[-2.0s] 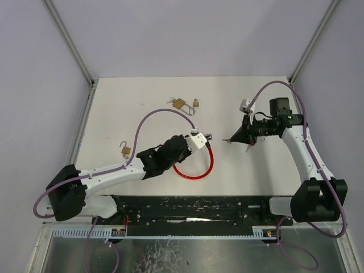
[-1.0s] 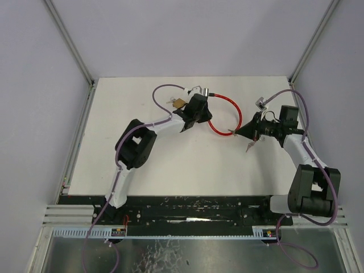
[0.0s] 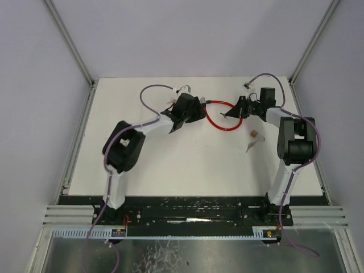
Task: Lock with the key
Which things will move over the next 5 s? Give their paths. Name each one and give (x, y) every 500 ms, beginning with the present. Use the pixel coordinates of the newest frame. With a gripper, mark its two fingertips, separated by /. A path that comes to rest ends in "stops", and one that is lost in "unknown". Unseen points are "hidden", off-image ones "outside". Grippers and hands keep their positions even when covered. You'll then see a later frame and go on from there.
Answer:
silver cable lock keys: (224, 115) (222, 124) (220, 134) stops
small silver padlock keys: hidden hidden hidden hidden hidden hidden (128, 156) hidden (151, 150) stops
robot's left gripper: (194, 114)/(203, 111) (167, 135)/(177, 134) (154, 148)/(165, 144) (138, 150)/(152, 141) (116, 149)/(132, 138) (121, 152)/(135, 144) (131, 148)/(138, 144) (146, 149)/(156, 145) (144, 148)/(156, 142) (140, 149)/(153, 140) (140, 145)/(148, 139)
robot's right gripper: (227, 114)/(227, 114) (224, 119)/(224, 119) (228, 108)/(232, 106) (226, 122)/(230, 115) (224, 127)/(227, 122) (223, 128)/(226, 123) stops

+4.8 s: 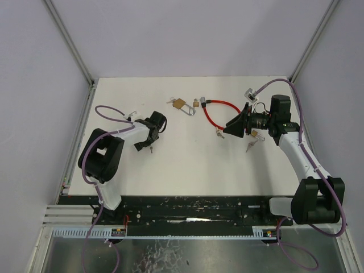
medium brass padlock: hidden hidden (150, 144) (172, 136) (205, 129) (209, 136) (210, 141) (210, 144) (210, 144) stops
small silver padlock keys: (151, 149) (151, 148) (151, 150) (170, 144) (199, 137) (201, 141) (201, 146) (201, 150) (202, 149) (203, 148) (205, 147)
robot's left gripper: (138, 146)/(148, 139) (142, 143)/(149, 138) (144, 143)/(149, 139) (167, 133)/(172, 133) (205, 127)/(207, 130) (210, 132)/(209, 136) (209, 139)/(208, 143) (208, 143)/(206, 147) (208, 144)/(206, 147) (206, 134)/(201, 146) (201, 132)/(192, 149)
robot's right gripper: (223, 130)/(226, 125) (223, 130)/(226, 125) (223, 130)/(226, 125) (223, 135)/(225, 125) (222, 146)/(220, 127) (224, 139)/(222, 122) (221, 143)/(219, 131) (217, 143)/(216, 137) (215, 143)/(215, 143) (215, 143)/(215, 143) (219, 138)/(219, 138)

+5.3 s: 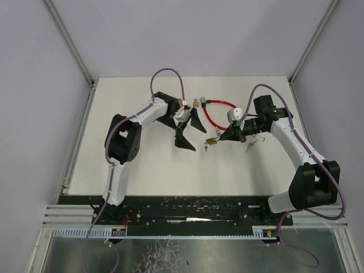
medium brass padlock: (214, 140) (225, 131) (232, 127) (231, 130) (228, 135) (226, 138) stops
small silver padlock keys: (206, 147) (215, 136) (223, 131) (222, 133) (219, 138) (217, 141) (217, 140) (217, 141) (217, 143) hidden hidden
robot's left gripper: (205, 132)/(195, 149) (216, 112)/(205, 131) (225, 96)/(219, 117) (195, 78)/(203, 93) (205, 108)/(208, 127) (214, 126)/(211, 142) (221, 133)/(219, 143) (222, 132)/(220, 143) (222, 132)/(220, 143) (221, 134)/(220, 142) (224, 138)/(223, 141)
robot's right gripper: (220, 138)/(220, 138) (228, 131)/(228, 131) (238, 127)/(238, 127) (240, 127)/(240, 127) (235, 134)/(235, 134) (233, 137)/(233, 137) (232, 137)/(232, 137) stops

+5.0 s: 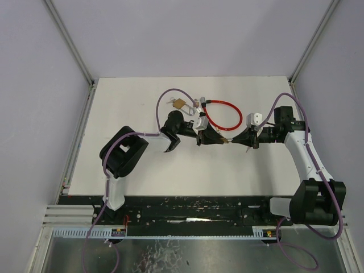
medium brass padlock: (226, 140) (224, 141) (220, 141) (215, 145) (213, 146) (218, 143) (222, 141) (225, 139) stops
robot's left gripper: (223, 139)/(223, 140) (221, 140)/(221, 141) (218, 139)/(218, 141) (213, 145)/(212, 146) (210, 145)/(210, 147) (215, 132)/(215, 140) (211, 124)/(211, 133) (214, 127)/(214, 131) (217, 132)/(217, 135) (215, 133)/(215, 137) (214, 132)/(214, 136)
robot's right gripper: (232, 140)/(232, 140) (227, 142)/(227, 142) (223, 139)/(223, 139) (217, 146)/(217, 146) (213, 146)/(213, 146) (215, 145)/(215, 145) (226, 140)/(226, 140) (230, 138)/(230, 138) stops

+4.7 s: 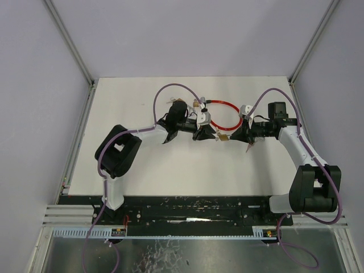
medium brass padlock: (226, 138) (226, 138) (226, 138) (226, 138) (226, 138) (226, 138) (231, 136) (230, 136) (217, 140) (196, 147) (177, 153)
small silver padlock keys: (217, 139) (217, 139) (217, 140) (217, 140) (217, 140) (217, 140) (210, 135) (204, 125) (192, 107) (180, 102) (159, 125)
robot's left gripper: (215, 132)/(215, 135) (215, 132)/(215, 136) (217, 132)/(216, 136) (218, 134)/(218, 136) (219, 136)/(219, 136) (218, 136)/(218, 136) (210, 132)/(210, 132) (204, 121)/(204, 122) (191, 103)/(191, 103) (178, 96)/(179, 96) (155, 119)/(156, 119)
robot's right gripper: (231, 137)/(231, 137) (230, 137)/(230, 137) (230, 137)/(230, 137) (230, 137)/(230, 137) (230, 137)/(230, 137) (231, 137)/(231, 137) (237, 135)/(237, 135) (235, 137)/(235, 137) (222, 139)/(222, 139) (200, 145)/(200, 145) (176, 154)/(178, 154)

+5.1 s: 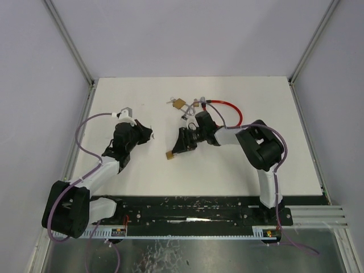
small silver padlock keys: (152, 134) (153, 156) hidden (156, 158) stops
long-shackle brass padlock: (183, 106) (183, 106) (183, 106) (183, 106) (183, 106) (183, 106) (183, 106) (182, 108) (180, 112) (179, 115) (177, 119)
tiny brass padlock: (196, 103) (196, 103) (196, 103) (196, 103) (196, 103) (196, 103) (196, 103) (194, 106) (189, 112) (187, 116) (185, 119)
robot's left gripper: (151, 129)/(151, 129) (152, 150)/(153, 150) (151, 153)/(159, 151) (150, 141)/(165, 136) (161, 106)/(177, 97) (171, 105)/(181, 102) (174, 104)/(183, 101) (176, 111)/(184, 109) (175, 114)/(177, 114) (167, 127)/(170, 127) (169, 126)/(171, 126)
robot's right gripper: (173, 152)/(177, 152) (189, 132)/(194, 125) (205, 135)/(208, 127) (209, 132)/(211, 123) (210, 132)/(212, 123) stops

